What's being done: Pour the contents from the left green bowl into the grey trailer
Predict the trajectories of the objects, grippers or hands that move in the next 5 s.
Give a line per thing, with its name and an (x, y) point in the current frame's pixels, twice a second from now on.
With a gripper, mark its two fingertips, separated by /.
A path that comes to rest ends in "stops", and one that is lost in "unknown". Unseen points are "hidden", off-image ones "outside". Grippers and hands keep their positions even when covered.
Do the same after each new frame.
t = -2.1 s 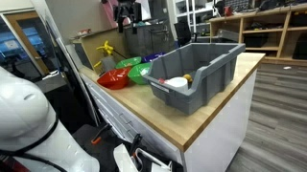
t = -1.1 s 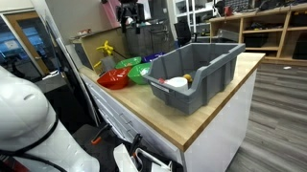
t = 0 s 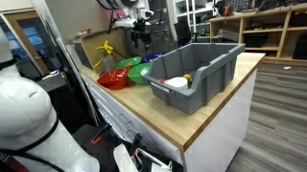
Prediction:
green plastic bowl: (129, 64) (129, 64) (129, 64) (128, 64) (127, 65) (127, 65) (127, 64) (127, 62) (125, 56) (127, 47) (136, 38)
gripper: (147, 51)/(137, 48) (143, 55)/(134, 52) (142, 58)/(134, 54) (140, 62)/(132, 58) (140, 63)/(131, 60) (139, 66)/(134, 64) (139, 63)/(138, 63) (139, 61)/(138, 61) (137, 53)/(136, 53) (138, 41)/(138, 41) (148, 31)/(147, 31)

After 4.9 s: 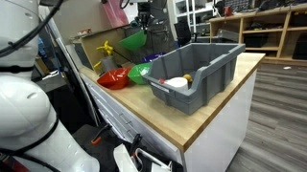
green plastic bowl: (133, 41) (142, 31) (151, 28) (158, 27) (161, 25) (166, 23) (172, 18) (178, 16) (186, 13) (194, 10) (202, 6)
gripper: (145, 34)/(145, 34) (154, 23)/(153, 23) (167, 18)/(166, 18) (170, 17)/(170, 17) (174, 14)/(173, 15) (181, 12)/(180, 12) (187, 1)/(186, 1) outside outside outside outside

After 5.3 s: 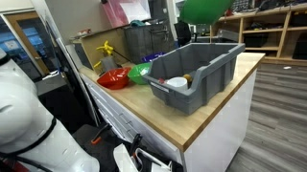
green plastic bowl: (206, 4) (204, 1) (205, 3) (207, 9) (205, 15) (204, 17) (205, 17) (205, 17) (207, 19) (212, 20) (216, 19)
pink toy: hidden hidden hidden hidden hidden hidden hidden (187, 43) (190, 46) (195, 48) (196, 57)

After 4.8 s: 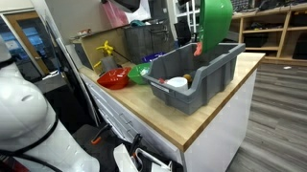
green plastic bowl: (215, 21) (217, 17) (219, 13) (219, 14) (203, 23) (176, 30) (161, 25) (145, 26) (131, 34) (122, 36) (124, 38)
grey plastic bin: (194, 75) (194, 75) (194, 75) (194, 75) (194, 75) (192, 75) (187, 75) stops
pink toy: (198, 49) (193, 69) (189, 86) (189, 86) (189, 86) (189, 86) hidden hidden hidden hidden hidden
white cup: (177, 85) (177, 85) (177, 85) (177, 85) (177, 85) (174, 85) (161, 85) stops
gripper: outside outside outside outside outside (185, 6)/(184, 7) (170, 1)/(169, 2) (157, 7)/(156, 8) (140, 24)/(139, 25) (132, 27)/(131, 27) (137, 31)/(136, 31)

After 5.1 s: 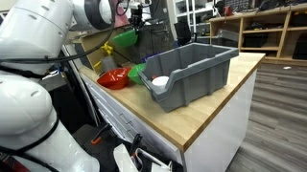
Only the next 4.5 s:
green plastic bowl: (125, 38) (124, 49) (125, 57) (127, 62) stops
gripper: (137, 35)/(136, 34) (135, 45)/(135, 45) (138, 55)/(138, 55) (140, 62)/(139, 61) (141, 61)/(135, 60) (139, 53)/(129, 51) (140, 44)/(129, 44) (140, 40)/(127, 42) (132, 41)/(118, 44) (125, 40)/(110, 43)

